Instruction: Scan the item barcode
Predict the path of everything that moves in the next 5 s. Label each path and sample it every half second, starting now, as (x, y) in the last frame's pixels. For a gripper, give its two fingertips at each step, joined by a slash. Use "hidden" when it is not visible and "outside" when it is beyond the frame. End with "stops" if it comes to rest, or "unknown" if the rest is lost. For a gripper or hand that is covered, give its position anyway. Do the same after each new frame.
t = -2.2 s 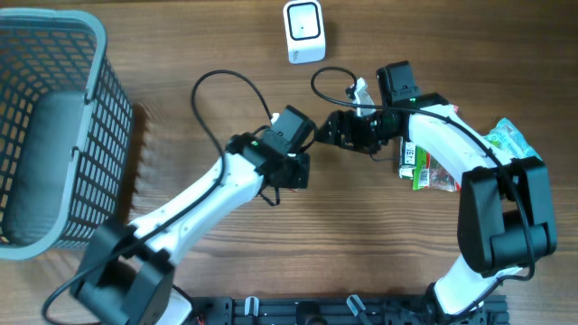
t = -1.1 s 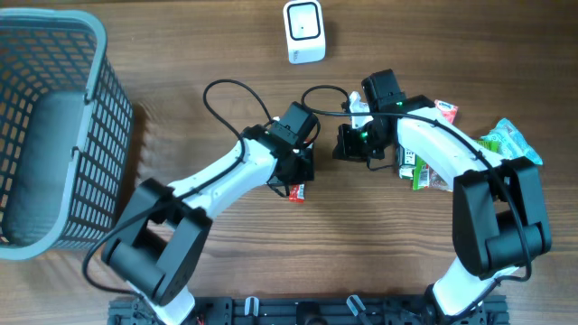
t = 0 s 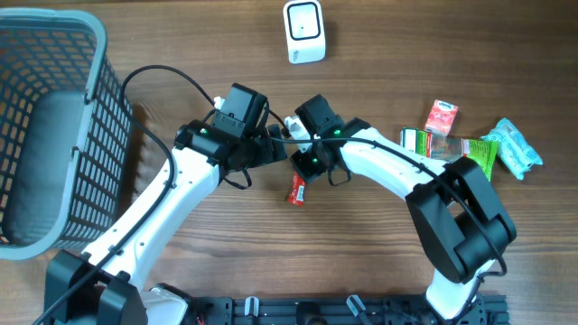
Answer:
red stick sachet: (301, 172) (302, 172) (303, 172) (303, 172) (303, 172) (306, 173) (320, 175) (333, 177) (337, 170) (333, 157) (332, 154)
robot's left gripper: (237, 157)/(280, 146) (235, 155)/(278, 144) (289, 162)/(305, 160) (279, 171)/(315, 170) (237, 158)/(281, 151) (205, 148)/(247, 132) stops
robot's right gripper: (299, 169)/(302, 166) (325, 179)/(328, 178) (306, 147)/(318, 142) (296, 115)/(308, 111) (314, 103)/(325, 99) (301, 157)/(301, 157) (345, 164)/(345, 164) (350, 165)/(351, 165) (340, 194)/(341, 194) (317, 164)/(322, 162) (350, 153)/(373, 136)

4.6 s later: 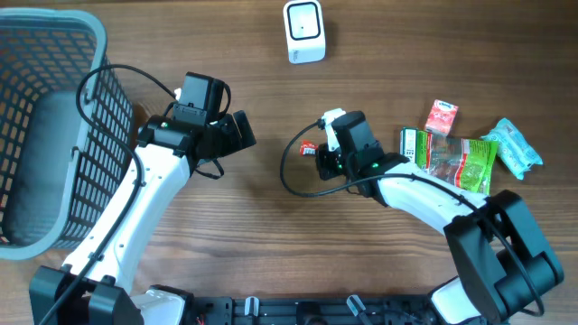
red stick sachet: (332, 154) (332, 154) (333, 153) (334, 152) (336, 146) (344, 122) (325, 129) (292, 126) (278, 135) stops
robot's left gripper: (205, 148)/(247, 132) (205, 148)/(247, 132) (205, 148)/(247, 132) (205, 148)/(247, 132) (205, 148)/(247, 132) (205, 148)/(247, 132) (206, 147)/(248, 131) (262, 127)/(290, 115) (283, 114)/(283, 114) (286, 115)/(286, 114) (297, 112)/(298, 112)
robot's right gripper: (318, 152)/(323, 150) (348, 161)/(366, 143) (348, 167)/(359, 153) (351, 164)/(366, 148) (352, 168)/(365, 154) (357, 147)/(357, 147) (338, 153)/(339, 153) (301, 145)/(302, 145) (283, 160)/(289, 156) (301, 150)/(300, 142) (301, 161)/(297, 156)

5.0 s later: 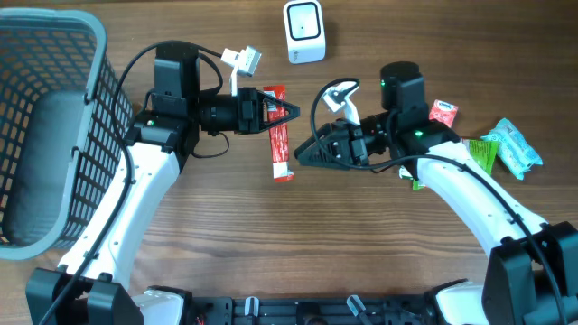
red stick sachet: (279, 134) (279, 134) (279, 134) (282, 136) (289, 142) (355, 77) hidden hidden hidden hidden (442, 43)
robot's left gripper: (297, 112)/(298, 112) (298, 112)/(298, 112) (298, 113)/(298, 113) (297, 112)/(298, 112) (265, 103)/(291, 96) (199, 124)/(240, 109) stops
robot's right gripper: (301, 161)/(297, 156) (287, 159)/(284, 153) (278, 161)/(277, 158) (277, 159)/(277, 157) (289, 166)/(290, 166) (354, 104)/(354, 104) (356, 48)/(356, 48) (337, 40)/(338, 39) (334, 45)/(334, 45) (356, 51)/(356, 51) (432, 106)/(435, 106)

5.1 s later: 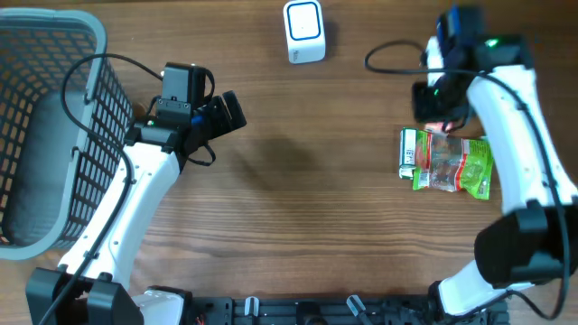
robot's left gripper: (197, 124)/(238, 108) (197, 124)/(238, 108) (197, 124)/(238, 108) (197, 124)/(238, 108) (197, 124)/(238, 108) (197, 124)/(238, 108) (197, 124)/(238, 108) (197, 124)/(238, 108) (144, 120)/(194, 105) (117, 173)/(161, 155) (131, 158)/(173, 160)
robot's right gripper: (423, 120)/(427, 120) (397, 129)/(440, 129) (395, 95)/(439, 95) (450, 60)/(517, 59) (497, 198)/(571, 207) (430, 158)/(482, 153) (412, 165)/(454, 165) stops

